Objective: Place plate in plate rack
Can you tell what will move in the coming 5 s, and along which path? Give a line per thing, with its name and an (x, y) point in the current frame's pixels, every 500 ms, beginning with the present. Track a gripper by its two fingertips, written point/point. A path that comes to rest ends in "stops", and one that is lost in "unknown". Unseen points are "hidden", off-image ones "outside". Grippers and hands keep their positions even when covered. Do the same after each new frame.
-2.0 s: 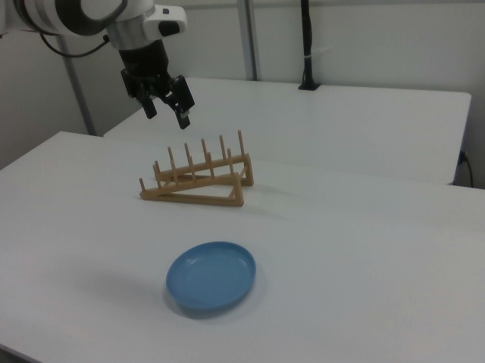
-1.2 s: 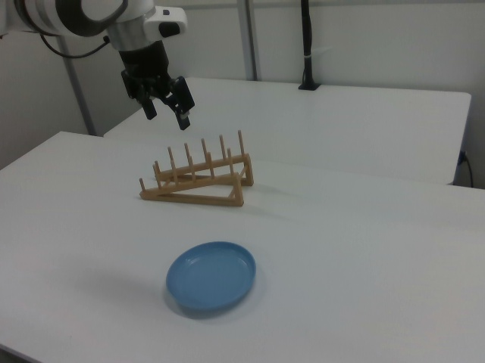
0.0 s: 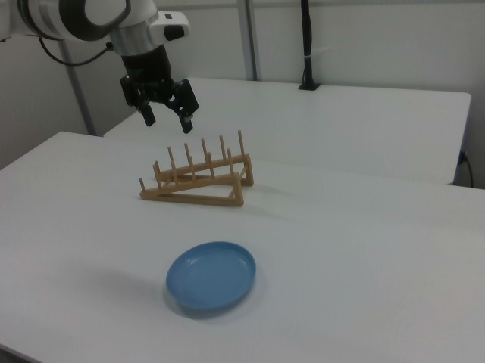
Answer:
blue plate: (211, 276) (211, 276) (211, 276) (211, 276) (212, 276) (213, 276) (213, 276) (218, 270) (226, 249) (231, 200) (227, 143)
gripper: (188, 130)/(154, 124) (193, 143)/(158, 138) (215, 176)/(180, 172) (240, 209)/(206, 205) (261, 244)/(227, 241) (266, 266)/(232, 263) (272, 276)/(241, 273) (266, 280)/(258, 279) (265, 261)/(261, 260) (264, 200)/(262, 200) (249, 133)/(247, 133)

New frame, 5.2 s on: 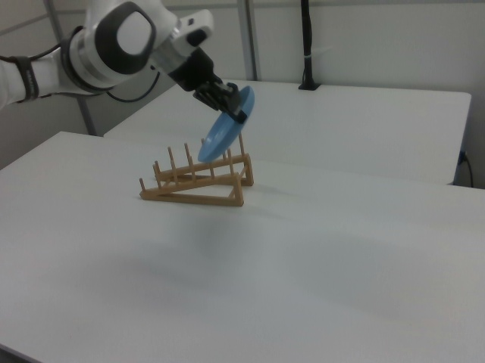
blue plate: (226, 125) (220, 101) (214, 78) (216, 102) (218, 124) (220, 127) (222, 132) (224, 136) stops
gripper: (244, 121)/(243, 121) (228, 92)/(227, 92) (210, 76)/(210, 76) (210, 102)/(210, 102) (212, 125)/(212, 125) (214, 128)/(214, 128) (217, 135)/(217, 135) (217, 138)/(215, 135) (204, 124)/(202, 112) (170, 131)/(166, 119) (161, 130)/(148, 115)

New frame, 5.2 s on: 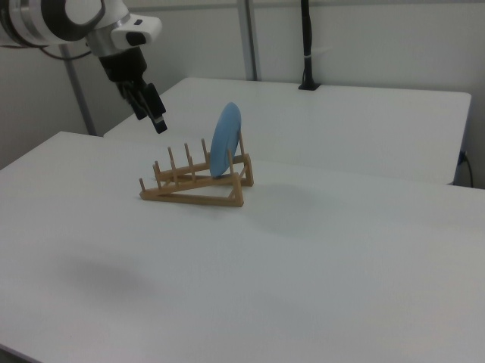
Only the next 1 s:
gripper: (163, 131)/(144, 119) (173, 135)/(143, 131) (166, 137)/(136, 131)

